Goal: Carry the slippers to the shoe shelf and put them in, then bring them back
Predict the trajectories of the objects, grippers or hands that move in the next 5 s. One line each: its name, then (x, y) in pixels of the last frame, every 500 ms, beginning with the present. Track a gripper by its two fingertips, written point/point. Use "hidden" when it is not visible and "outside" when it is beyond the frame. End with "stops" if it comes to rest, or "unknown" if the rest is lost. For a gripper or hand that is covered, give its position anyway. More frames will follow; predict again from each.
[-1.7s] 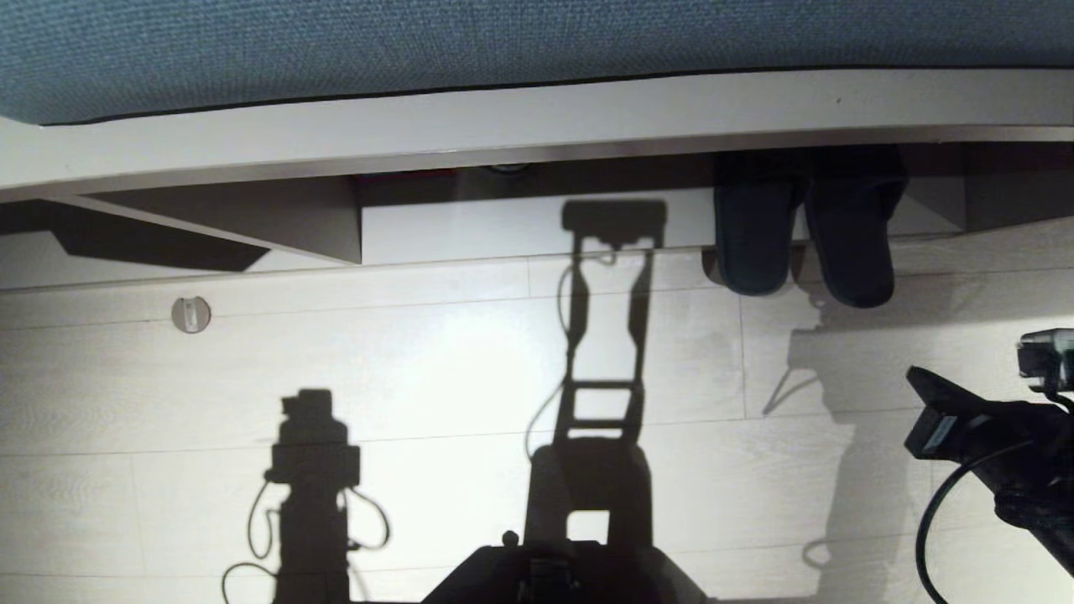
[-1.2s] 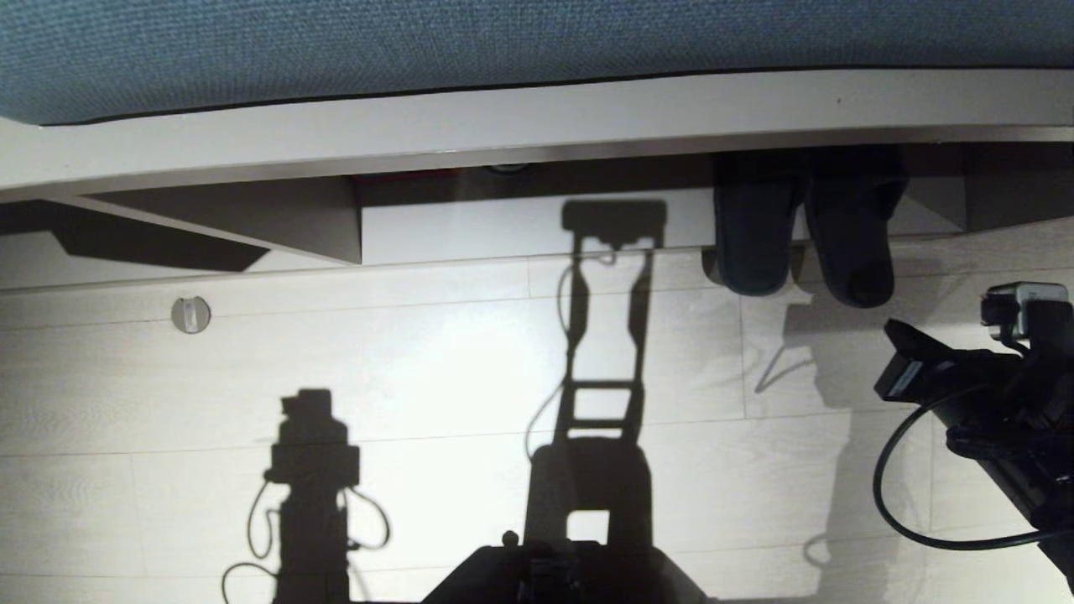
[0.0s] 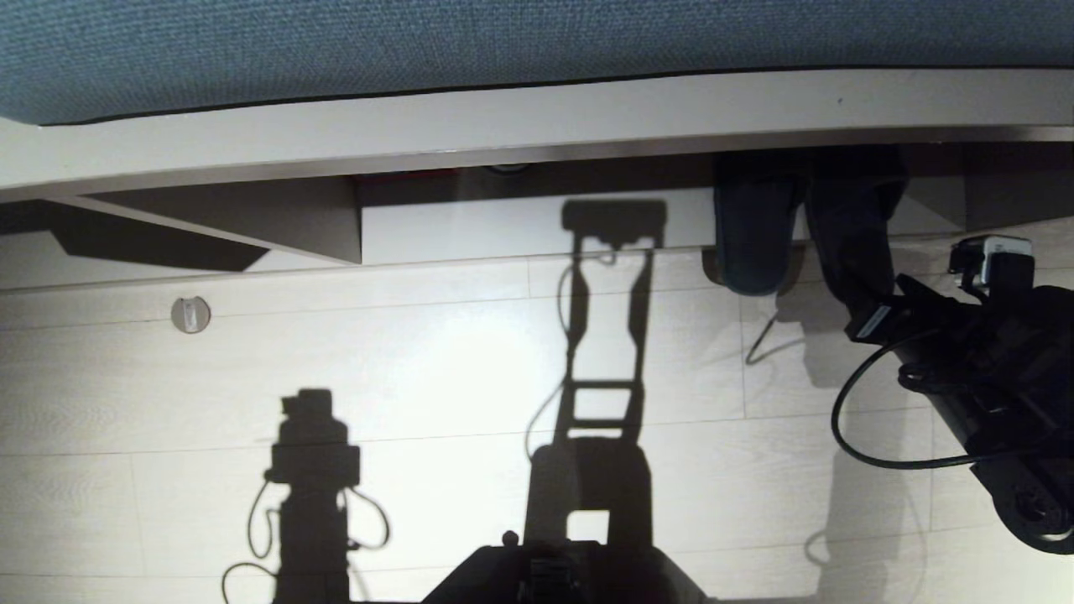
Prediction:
dark blue-grey slipper: (755, 211) (755, 211) (755, 211) (755, 211) (755, 211) (758, 207) (763, 190) (765, 182) (766, 176) (767, 169) (775, 162)
dark blue-grey slipper: (852, 218) (852, 218) (852, 218) (852, 218) (852, 218) (852, 210) (854, 197) (855, 190) (856, 185) (858, 179) (863, 174)
robot's right gripper: (849, 270)/(905, 277) (836, 263)/(912, 273) (798, 247)/(878, 252) (773, 233)/(853, 237) (775, 207)/(855, 212) (785, 187)/(866, 192) (782, 171)/(863, 175) (774, 157)/(854, 161) (774, 154)/(854, 158) (782, 141)/(863, 146) (791, 120)/(874, 127)

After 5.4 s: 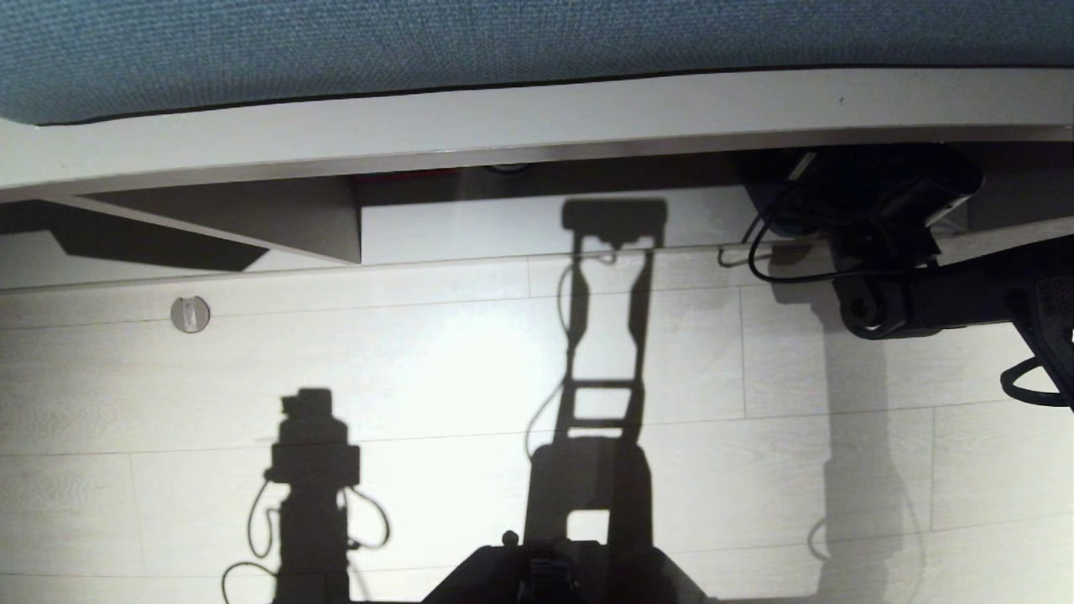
dark blue-grey slipper: (780, 158) (782, 158) (784, 158) (788, 158) (795, 160) (811, 176) (836, 203) (892, 259) (958, 342) (1038, 428) (1018, 546)
dark blue-grey slipper: (864, 169) (864, 169) (865, 169) (869, 169) (879, 172) (904, 192) (945, 226) (1012, 296) (1064, 354) hidden (1072, 528)
robot's right gripper: (790, 109)/(873, 116) (788, 109)/(870, 116) (808, 110)/(854, 114) (831, 110)/(834, 111) (837, 110)/(840, 110) (850, 142)/(853, 142) (886, 164)/(889, 164) (938, 220)/(942, 220) (1002, 312)/(1006, 312) outside outside

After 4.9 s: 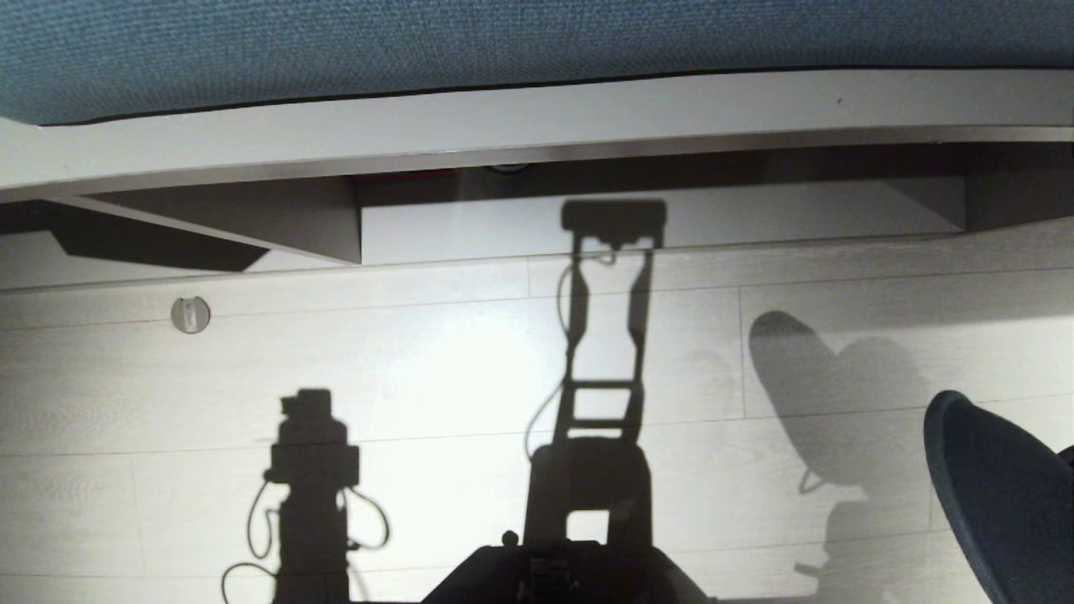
dark blue-grey slipper: (1024, 540) (981, 583) (988, 584) stops
dark blue-grey slipper: (1072, 520) (1068, 580) stops

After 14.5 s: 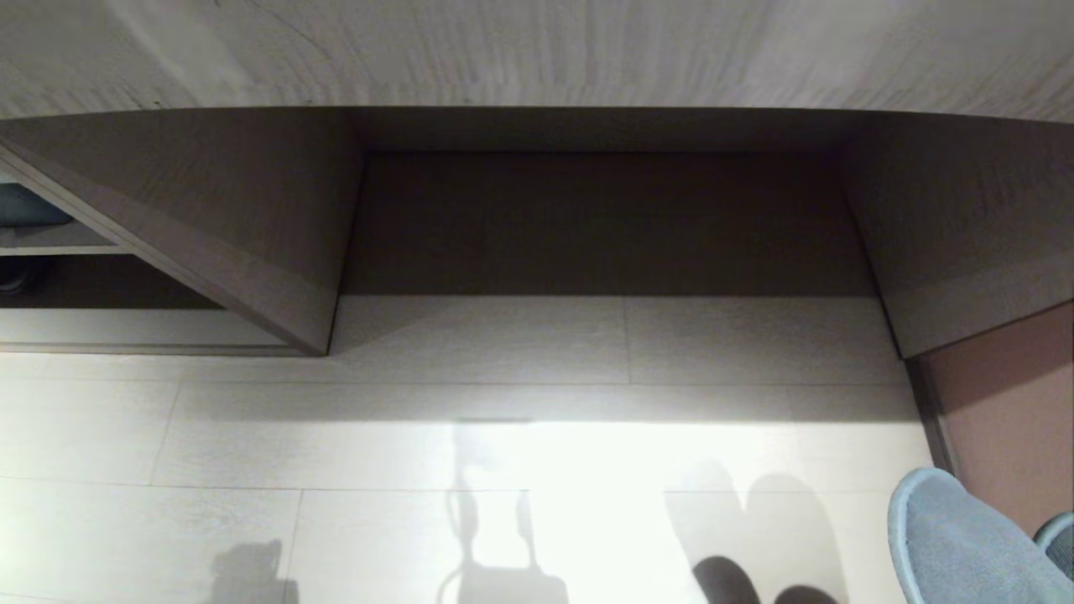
dark blue-grey slipper: (990, 586) (989, 585) (989, 584) (988, 584) (988, 584) (987, 584) (987, 584) (999, 555) (1035, 466) (1025, 411) (986, 371)
dark blue-grey slipper: (1071, 584) (1071, 584) (1071, 584) (1071, 584) (1071, 584) (1071, 584) (1071, 584) (1071, 584) hidden (1071, 386) (1065, 368)
robot's right gripper: outside outside outside outside outside outside outside outside outside outside (1034, 338)/(1039, 339)

